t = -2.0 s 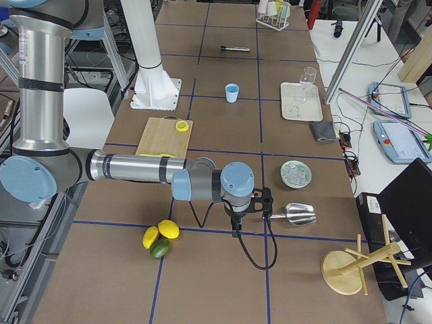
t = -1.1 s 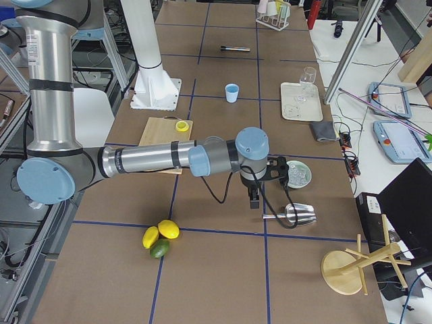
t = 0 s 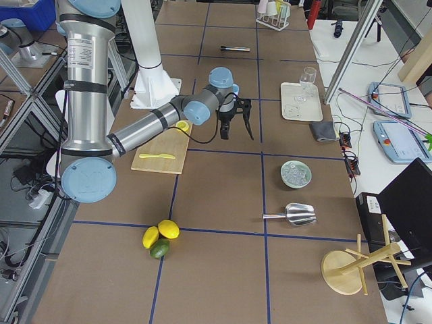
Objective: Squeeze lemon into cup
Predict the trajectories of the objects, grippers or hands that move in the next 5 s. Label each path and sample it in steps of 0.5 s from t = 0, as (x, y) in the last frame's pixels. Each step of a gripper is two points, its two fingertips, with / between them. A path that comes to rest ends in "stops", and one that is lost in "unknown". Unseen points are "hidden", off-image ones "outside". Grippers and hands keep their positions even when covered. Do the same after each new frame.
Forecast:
yellow lemon slice: (182, 125) (182, 125) (182, 125) (182, 125) (182, 125) (182, 125) (183, 125) (183, 124) (184, 122) (186, 120) (192, 116)
robot's left gripper: outside/(250, 3) (253, 4)/(250, 10) stops
robot's right gripper: (228, 122)/(226, 139) (204, 112)/(200, 126) (189, 114)/(184, 127) (184, 119)/(180, 132) (181, 122)/(177, 134) (180, 122)/(177, 134) (180, 124)/(178, 132) (180, 122)/(178, 130) (181, 120)/(179, 125) (182, 117)/(180, 122) (188, 112)/(186, 118)

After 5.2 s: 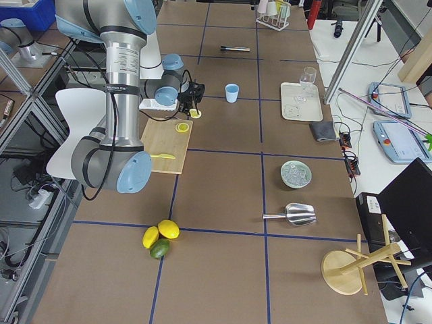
yellow lemon slice: (195, 113) (210, 99) (224, 84) (233, 81) (237, 81) (235, 82) (234, 82) (233, 82) hidden hidden hidden
robot's left gripper: (254, 5)/(251, 11) (254, 5)/(251, 11) (254, 5)/(251, 11) (254, 5)/(251, 11) (254, 5)/(251, 11) (254, 5)/(251, 11) (254, 5)/(251, 11) (254, 5)/(251, 11) (255, 5)/(252, 11) (254, 13)/(252, 19) (248, 19)/(247, 25)
robot's right gripper: (191, 110)/(189, 116) (205, 95)/(202, 101) (221, 80)/(219, 85) (231, 77)/(230, 82) (232, 79)/(231, 84) (230, 81)/(228, 86) (230, 80)/(228, 85) (230, 78)/(228, 85) (231, 76)/(228, 85) (235, 81)/(233, 92) (240, 105)/(241, 117)

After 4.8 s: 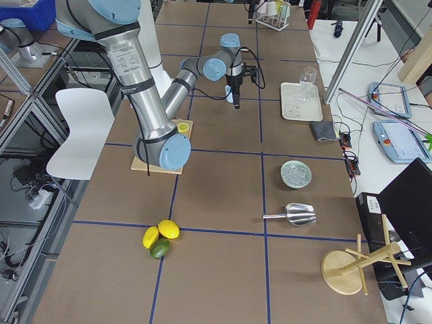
robot's left gripper: (250, 18)/(248, 24) (248, 22)/(246, 29) (244, 30)/(243, 37) (242, 34)/(240, 41) (240, 38)/(238, 45) (240, 42)/(238, 49) (239, 45)/(238, 52) (239, 45)/(238, 52) (238, 46)/(238, 53) (238, 49)/(238, 52) (241, 45)/(241, 47)
robot's right gripper: (237, 96)/(237, 107) (247, 123)/(251, 136) (254, 149)/(260, 167) (253, 162)/(258, 180) stops

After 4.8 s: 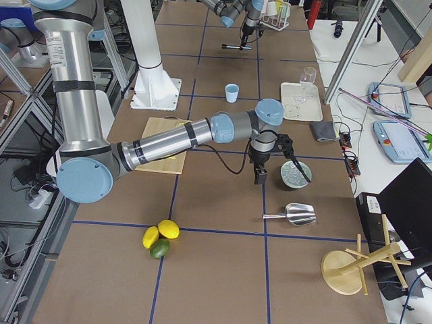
steel muddler with black tip: (236, 47) (247, 39) (256, 36) (257, 43) (251, 44) (247, 49) (243, 55) (239, 62) (238, 65) (237, 68) (236, 71)
robot's left gripper: (239, 48)/(239, 50) (249, 39)/(249, 41) (262, 34)/(261, 37) (262, 40)/(260, 43) (256, 41)/(254, 43) (250, 45)/(249, 46) (242, 53)/(240, 55) (241, 57)/(239, 59) (241, 60)/(239, 62) (241, 64)/(239, 66) (239, 66)/(237, 69)
robot's right gripper: (252, 164)/(257, 183) (252, 163)/(257, 182) (251, 164)/(256, 183) (248, 167)/(253, 187) (249, 167)/(253, 186) (249, 166)/(253, 186) (247, 177)/(250, 197) (249, 189)/(248, 212) stops

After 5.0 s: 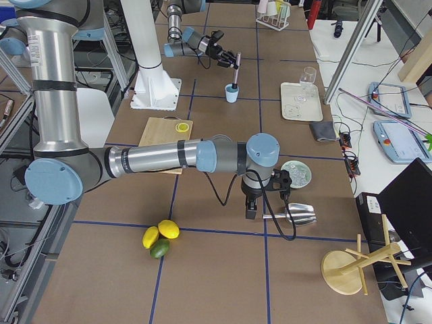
steel muddler with black tip: (236, 71) (234, 76) (234, 78) (234, 79) (234, 78) (234, 73) (234, 62) (243, 50) (249, 39) (245, 28) (242, 17)
robot's left gripper: (239, 66)/(237, 69) (236, 71)/(234, 73) (236, 73)/(234, 76) (236, 74)/(234, 77) (236, 74)/(234, 76) (236, 69)/(234, 72) (236, 57)/(234, 60) (244, 44)/(242, 46) (253, 35)/(250, 37) (247, 29)/(243, 30) (246, 16)/(243, 17)
robot's right gripper: (249, 191)/(249, 215) (249, 191)/(249, 215) (250, 191)/(249, 214) (250, 191)/(249, 214) (250, 191)/(249, 214) (251, 190)/(250, 214) (251, 189)/(251, 213) (252, 189)/(252, 212) (254, 188)/(254, 211) (254, 189)/(254, 212) (256, 202)/(257, 226)

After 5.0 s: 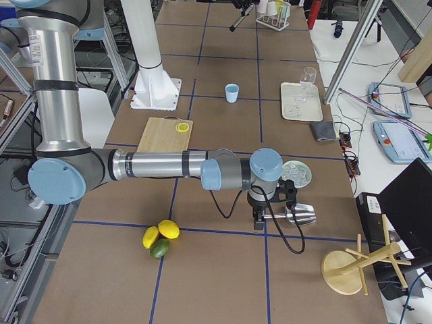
steel muddler with black tip: (242, 18) (246, 16) (244, 17) (241, 21) (237, 28) (233, 34) (232, 40) (231, 46) (231, 49) stops
robot's left gripper: (246, 17)/(243, 17) (251, 16)/(248, 17) (249, 16)/(247, 17) (242, 20)/(241, 22) (238, 28)/(237, 30) (237, 34)/(236, 37) (232, 42)/(232, 44) (233, 47)/(233, 49) (234, 49)/(234, 52) (235, 46)/(234, 54) (239, 41)/(238, 50)

